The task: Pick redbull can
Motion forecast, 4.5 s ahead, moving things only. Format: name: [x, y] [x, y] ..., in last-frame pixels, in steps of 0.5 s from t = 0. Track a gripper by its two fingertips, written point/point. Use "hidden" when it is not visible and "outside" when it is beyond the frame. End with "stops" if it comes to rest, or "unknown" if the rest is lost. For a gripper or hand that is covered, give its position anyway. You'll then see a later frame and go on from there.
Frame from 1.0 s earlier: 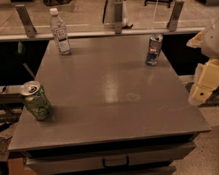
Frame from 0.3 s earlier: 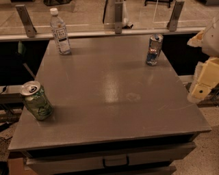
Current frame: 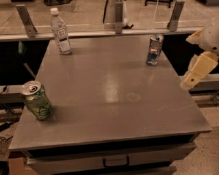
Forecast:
blue and silver Red Bull can: [154, 50] [154, 50] [154, 50] [154, 50] [155, 49] [156, 47] [158, 42] [154, 43] [142, 43] [134, 40]
robot gripper: [184, 87]/[187, 40] [171, 71]/[182, 35] [159, 61]/[174, 33] [150, 55]/[164, 35] [148, 50]/[156, 39] [148, 46]/[153, 40] [150, 42]/[155, 36] [146, 42]/[151, 36] [135, 43]/[140, 36] [127, 39]/[132, 33]

